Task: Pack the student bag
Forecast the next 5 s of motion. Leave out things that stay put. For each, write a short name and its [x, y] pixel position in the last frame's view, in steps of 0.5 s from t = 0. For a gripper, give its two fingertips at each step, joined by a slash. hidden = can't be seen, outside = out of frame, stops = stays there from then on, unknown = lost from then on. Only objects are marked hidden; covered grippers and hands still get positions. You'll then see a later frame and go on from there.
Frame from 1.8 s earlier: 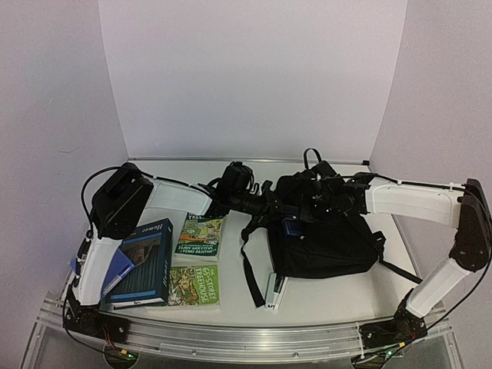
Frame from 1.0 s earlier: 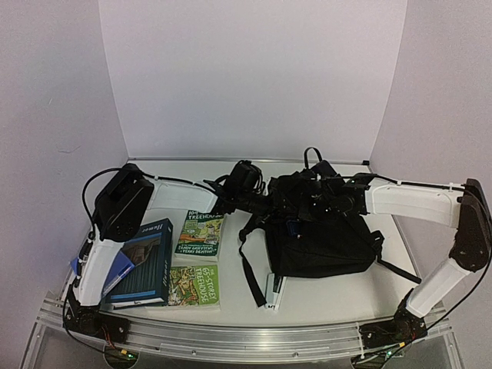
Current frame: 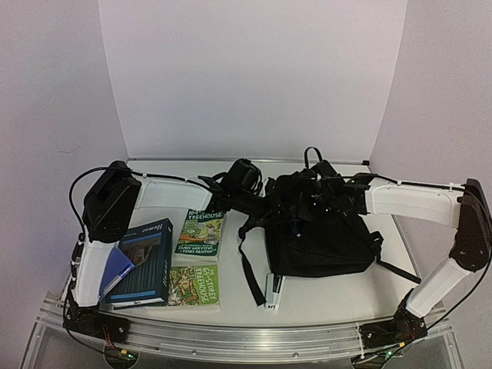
black backpack: [317, 229] [317, 229] [313, 229] [309, 230] stops
robot's left gripper: [285, 221]/[291, 218] [298, 222]/[301, 220] [287, 223]/[294, 220] [260, 222]/[272, 218] [255, 234]/[273, 227] [251, 245]/[269, 238] [259, 248]/[274, 241] [264, 249]/[268, 246] stops
robot's right gripper: [305, 213]/[305, 213] [305, 214]/[305, 214] [304, 215]/[304, 215] [294, 219]/[294, 219] [272, 226]/[285, 228] [275, 235]/[293, 236] [277, 253]/[288, 253] [282, 254]/[283, 254] [284, 236]/[284, 236] [283, 231]/[283, 231] [286, 222]/[286, 222]

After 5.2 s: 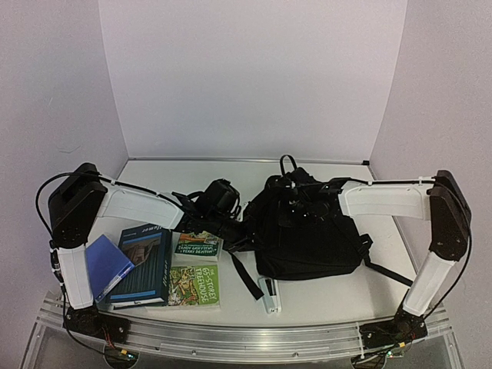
robot's left gripper: [265, 248]/[266, 248] [265, 248]/[266, 248] [266, 248]/[267, 248] [265, 247]/[266, 246] [254, 249]/[270, 242] [231, 207]/[247, 199] [235, 224]/[249, 213] [250, 231]/[258, 225] [258, 227]/[258, 226] [284, 205]/[284, 205] [293, 236]/[304, 230]
robot's right gripper: [286, 219]/[287, 219] [289, 210]/[289, 211] [290, 207]/[291, 207] [287, 208]/[288, 208] [290, 187]/[307, 190] [293, 189]/[319, 196] [297, 178]/[322, 188] [297, 179]/[321, 188] [298, 180]/[323, 190] [303, 175]/[327, 185] [309, 181]/[336, 193]

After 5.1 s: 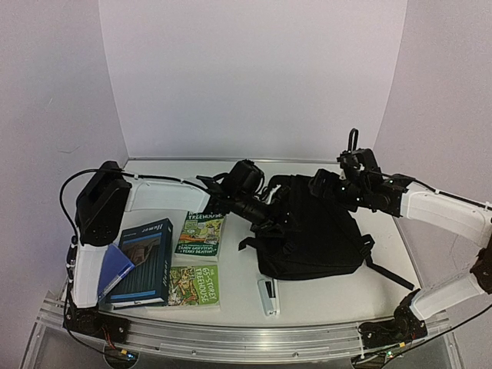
black backpack: [306, 230] [306, 230] [306, 230] [304, 226] [293, 201] [281, 175] [280, 174] [283, 181] [292, 190] [305, 201] [287, 213]
robot's left gripper: [287, 234]/[302, 228] [249, 191]/[269, 183] [259, 200]/[278, 193] [264, 196]/[280, 191] [272, 193]/[272, 193] [268, 151]/[269, 151] [270, 127]/[270, 127] [289, 164]/[289, 164] [308, 191]/[308, 191] [310, 208]/[316, 217] [274, 201]/[291, 213]
robot's right gripper: [310, 184]/[337, 195] [312, 184]/[339, 196] [312, 185]/[339, 196] [310, 192]/[333, 201] [309, 196]/[331, 205] [314, 188]/[335, 200] [313, 190]/[334, 202] [335, 163]/[354, 186] [340, 142]/[357, 166] [351, 157]/[357, 167] [345, 214]/[354, 223]

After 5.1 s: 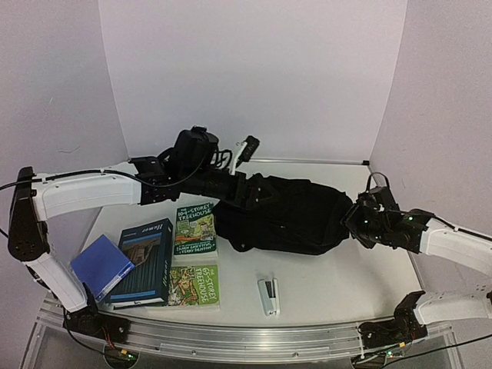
black backpack: [283, 216] [287, 222] [287, 222] [277, 211] [275, 207] [278, 208] [277, 207] [275, 206] [271, 203] [262, 195] [263, 197]
robot's left gripper: [258, 192]/[278, 197] [225, 220]/[246, 210] [230, 230]/[247, 215] [230, 206]/[230, 206] [218, 200]/[229, 191] [222, 209]/[234, 199] [225, 207]/[233, 201] [229, 200]/[229, 199] [224, 192]/[224, 192] [217, 182]/[218, 181] [201, 189]/[218, 180]
robot's right gripper: [342, 216]/[357, 230] [356, 190]/[379, 212] [317, 200]/[341, 210] [286, 226]/[306, 227] [263, 214]/[280, 213] [250, 212]/[266, 209] [257, 213]/[263, 211] [265, 211]/[265, 210] [275, 222]/[275, 222] [286, 230]/[286, 230] [274, 225]/[274, 225]

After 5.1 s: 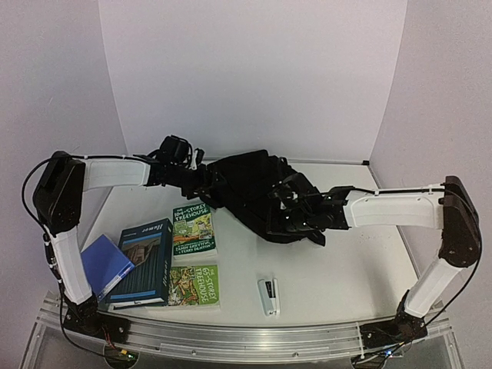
black backpack: [263, 197] [263, 201] [262, 202] [262, 202] [258, 203] [255, 205] [256, 206] [257, 206] stops
robot's left gripper: [208, 192]/[226, 183] [224, 216]/[241, 203] [230, 218]/[241, 209] [234, 216]/[234, 216] [224, 219]/[224, 219] [209, 213]/[209, 213] [220, 206]/[232, 205] [247, 207]/[261, 220] [261, 207]/[272, 227] [263, 216]/[270, 230] [258, 235]/[259, 235]
robot's right gripper: [270, 224]/[270, 224] [257, 227]/[257, 227] [253, 230]/[254, 230] [261, 226]/[261, 226] [282, 220]/[282, 220] [298, 219]/[298, 219] [296, 218]/[296, 218] [294, 219]/[294, 219] [295, 220]/[295, 220] [295, 220]/[296, 220] [306, 220]/[306, 220]

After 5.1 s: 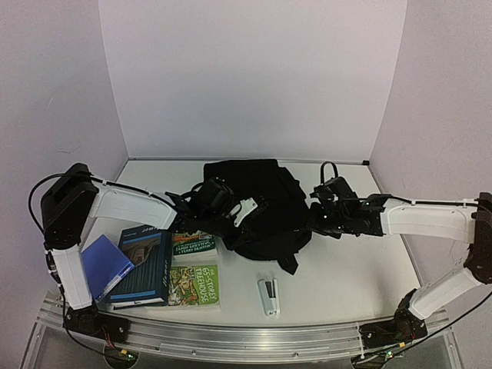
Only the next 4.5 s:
robot's left gripper: [254, 238]/[255, 238] [241, 239]/[241, 239] [241, 225]/[253, 237] [275, 214]/[288, 227] [280, 229]/[290, 240] [285, 239]/[285, 240] [283, 231]/[283, 232] [279, 231]/[279, 232] [277, 225]/[277, 225] [260, 195]/[260, 195]
robot's right gripper: [311, 220]/[311, 221] [325, 218]/[325, 218] [320, 218]/[320, 218] [318, 217]/[318, 217] [317, 218]/[318, 219] [318, 218]/[318, 218] [317, 214]/[318, 214] [314, 204]/[314, 205] [304, 201]/[305, 201] [299, 177]/[323, 184]

